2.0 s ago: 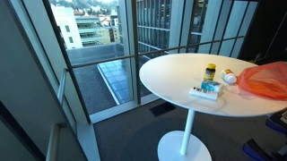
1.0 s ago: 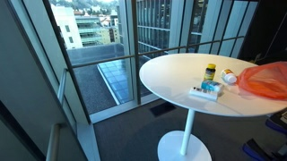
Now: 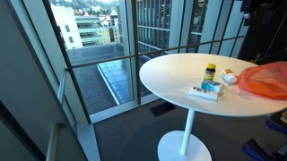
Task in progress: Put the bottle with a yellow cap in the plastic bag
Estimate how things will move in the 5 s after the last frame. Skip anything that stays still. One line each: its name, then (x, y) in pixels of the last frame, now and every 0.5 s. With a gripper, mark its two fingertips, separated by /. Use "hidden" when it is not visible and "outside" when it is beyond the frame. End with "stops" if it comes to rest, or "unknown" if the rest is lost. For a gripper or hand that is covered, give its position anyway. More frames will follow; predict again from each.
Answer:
dark bottle with yellow cap: (209, 73) (209, 73) (209, 73) (209, 73) (209, 73) (209, 73) (209, 73) (209, 72) (208, 70) (207, 68) (216, 60)
black robot gripper: (246, 25)/(265, 23) (242, 27)/(260, 26) (234, 30)/(252, 29) (221, 41)/(238, 40) (214, 52)/(230, 50) (211, 60)/(226, 59) (207, 64)/(221, 62) (205, 64)/(218, 62) (204, 63)/(215, 61) (203, 62)/(213, 59) (212, 54)/(221, 50)

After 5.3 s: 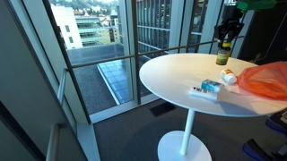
dark bottle with yellow cap: (223, 54) (247, 48) (262, 52) (270, 57) (268, 62) (266, 63) (261, 58) (256, 51) (251, 52) (247, 57) (248, 64)
orange plastic bag: (266, 81) (266, 81) (266, 81) (266, 82) (266, 82) (266, 81) (263, 76) (258, 70) (256, 69) stops
black robot gripper: (220, 47)/(229, 43) (242, 40)/(254, 36) (258, 44)/(271, 40) (267, 49)/(280, 45) (265, 53)/(278, 51) (263, 55)/(275, 53) (259, 50)/(271, 48) (254, 45)/(266, 43) (249, 46)/(261, 44) (245, 50)/(256, 48) (246, 58)/(256, 56)

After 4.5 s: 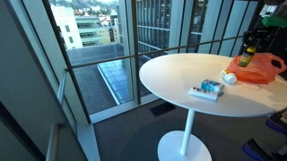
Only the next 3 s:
dark bottle with yellow cap: (247, 57) (248, 64) (247, 69) stops
black robot gripper: (245, 50)/(256, 49) (246, 58)/(256, 57) (245, 61)/(257, 63) (241, 54)/(256, 55) (241, 43)/(258, 45) (248, 30)/(266, 32) (251, 26)/(270, 27)

